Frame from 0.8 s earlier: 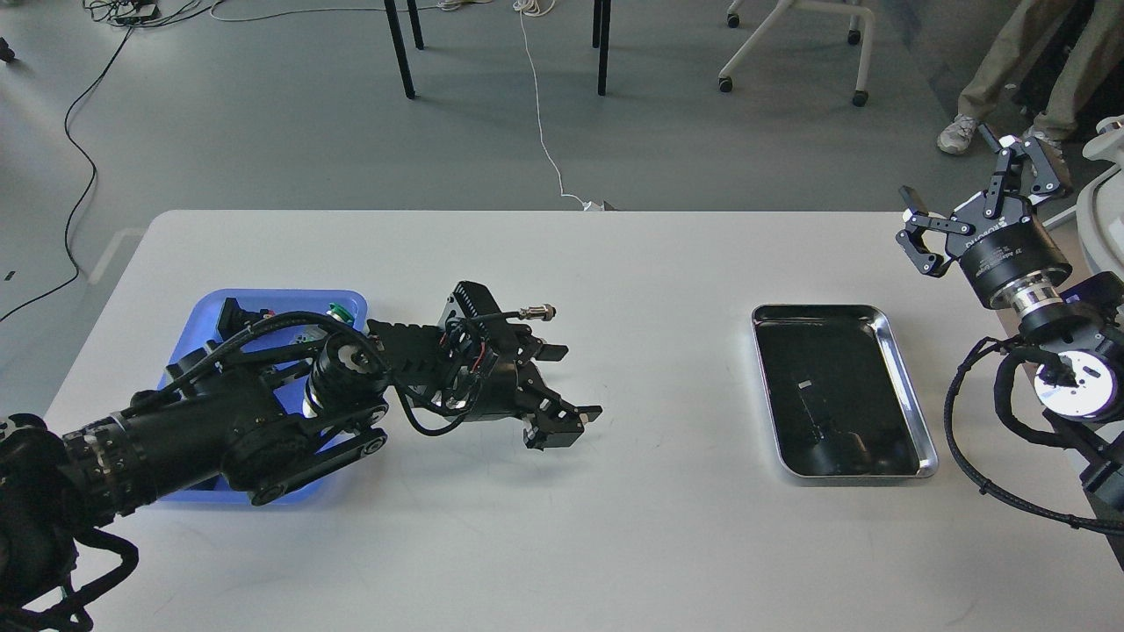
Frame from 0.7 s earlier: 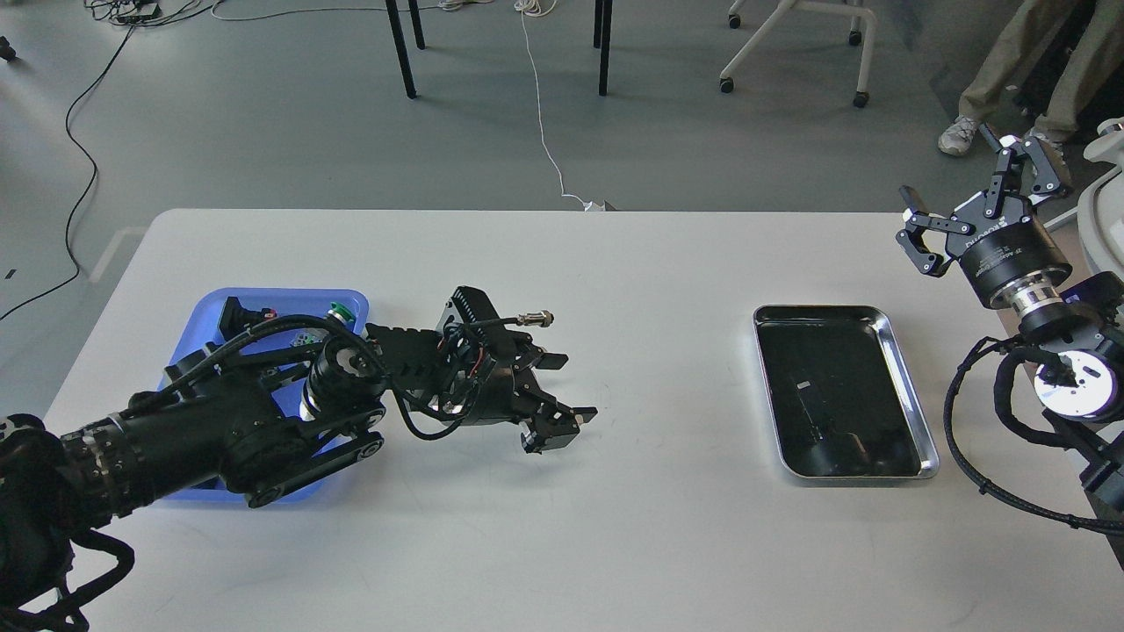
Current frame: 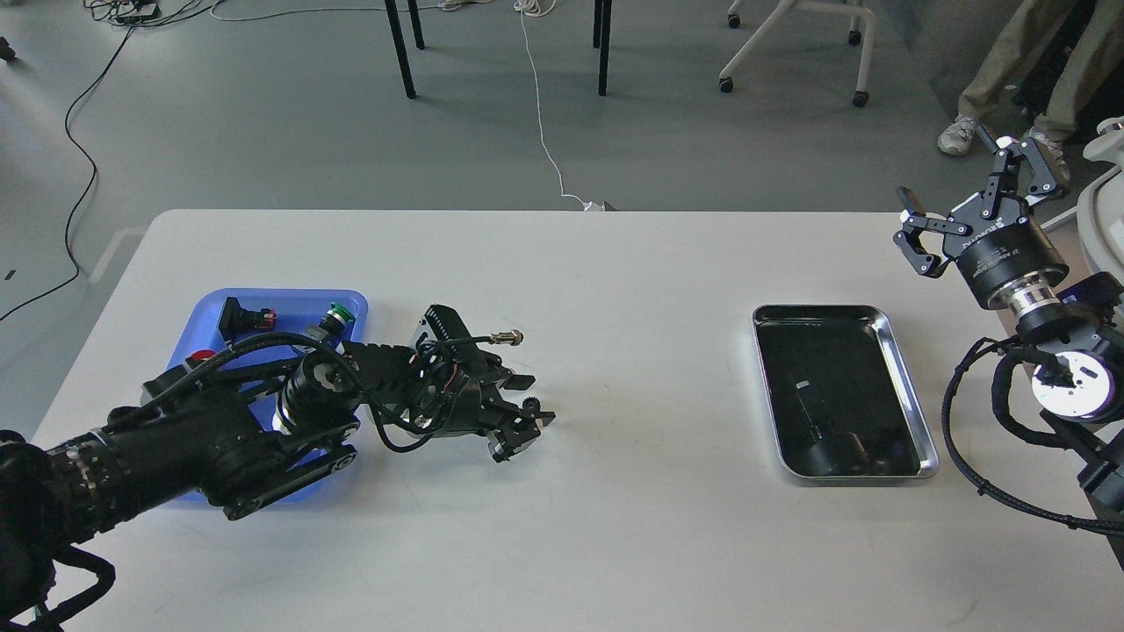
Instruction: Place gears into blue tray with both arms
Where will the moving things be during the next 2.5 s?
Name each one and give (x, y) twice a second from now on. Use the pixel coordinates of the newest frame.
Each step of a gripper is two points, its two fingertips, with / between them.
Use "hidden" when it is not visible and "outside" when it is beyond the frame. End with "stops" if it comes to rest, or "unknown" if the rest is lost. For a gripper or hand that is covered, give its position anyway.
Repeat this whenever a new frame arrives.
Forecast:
small black gear: (530, 406) (530, 403) (530, 401) (468, 342) (344, 355) (297, 396)
robot's left gripper: (551, 418)/(533, 388) (533, 412)/(522, 395) (531, 406)/(526, 399) (479, 324)/(474, 318) (321, 354)/(315, 348) (292, 398)/(285, 392)

